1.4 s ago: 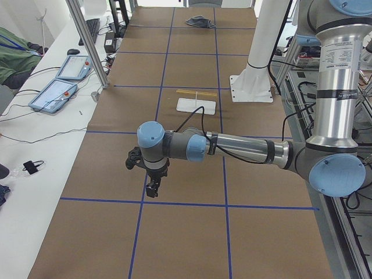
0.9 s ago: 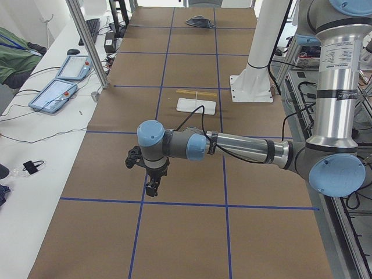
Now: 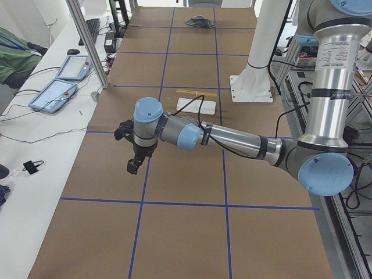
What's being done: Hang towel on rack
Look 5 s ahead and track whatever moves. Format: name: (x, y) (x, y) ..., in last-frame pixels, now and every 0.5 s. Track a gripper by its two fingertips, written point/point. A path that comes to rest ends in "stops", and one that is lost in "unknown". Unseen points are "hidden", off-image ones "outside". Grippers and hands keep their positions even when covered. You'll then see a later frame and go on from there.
grey and blue towel: (201, 22) (201, 22) (201, 22) (201, 22) (201, 22) (201, 22) (201, 22) (200, 22) (194, 21) (185, 22) (175, 25)
robot's left gripper: (135, 173)/(149, 158) (125, 162)/(140, 149) (124, 160)/(139, 147) (122, 157)/(138, 145) (122, 156)/(138, 144) (121, 155)/(138, 143) (121, 154)/(137, 142) (121, 154)/(137, 142) (121, 156)/(137, 144) (121, 154)/(137, 142) (121, 144)/(137, 133)
robot's right gripper: (178, 2)/outside (184, 5)/(183, 0) (188, 8)/(190, 4) (191, 12)/(194, 8) (191, 15)/(195, 13) (192, 18)/(194, 16) (193, 19)/(195, 18) (193, 19)/(193, 18) (188, 15)/(188, 15) (176, 7)/(176, 7) (168, 5)/(168, 5)

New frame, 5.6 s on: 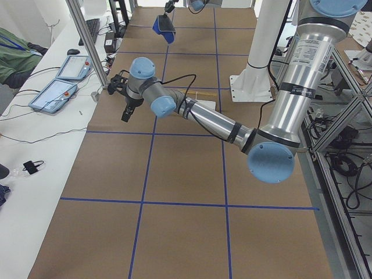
grey and blue towel: (164, 28) (168, 44) (172, 59) (175, 64) (178, 69) (178, 71) stops
robot's left gripper: (126, 120)/(134, 105) (135, 104)/(135, 88) (144, 86)/(140, 72) (154, 80)/(149, 67) (165, 76)/(162, 66) (169, 73)/(166, 63) (171, 71)/(169, 61) (173, 70)/(171, 63) (172, 67)/(172, 66) stops
robot's right gripper: (164, 17)/(164, 17) (162, 34)/(162, 34) (172, 52)/(172, 52) (178, 61)/(177, 61) (179, 63)/(179, 63) (179, 64)/(179, 64) (178, 65)/(178, 64) (178, 65)/(178, 64) (178, 65)/(177, 64) (177, 64)/(177, 64) (179, 62)/(177, 60)

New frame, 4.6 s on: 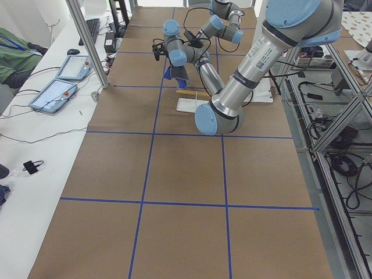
grey and blue towel: (177, 71) (179, 72) (181, 73) (186, 75) (188, 80) (185, 86) (183, 92) (182, 94) (182, 96) stops
robot's left gripper: (172, 67)/(172, 67) (171, 66)/(171, 65) (175, 64)/(175, 64) (185, 64)/(185, 64) (185, 73)/(185, 73) (180, 87)/(180, 87) (180, 96)/(180, 96) (180, 99)/(180, 98) (180, 103)/(180, 103) (176, 109)/(180, 100) (161, 120)/(169, 109)
robot's right gripper: (178, 64)/(177, 64) (179, 61)/(176, 58) (171, 51)/(168, 46) (158, 38)/(158, 33) (153, 26)/(153, 21) (154, 19)/(153, 14) (156, 16)/(155, 10) (158, 12)/(157, 6) (159, 11)/(157, 5) (159, 11)/(158, 5) (167, 10)/(167, 5)

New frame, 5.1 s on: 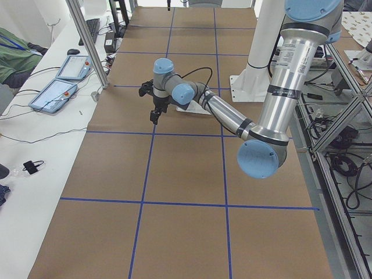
robot's left gripper: (155, 124)/(164, 114) (136, 157)/(148, 144) (130, 189)/(142, 171) (147, 194)/(153, 173) (155, 192)/(160, 171) (156, 192)/(161, 171) stops
robot's right gripper: (170, 10)/(169, 4) (173, 7)/(173, 2) (172, 5)/outside (173, 3)/outside (173, 2)/outside (174, 2)/outside (175, 1)/outside (176, 1)/outside (177, 2)/outside stops

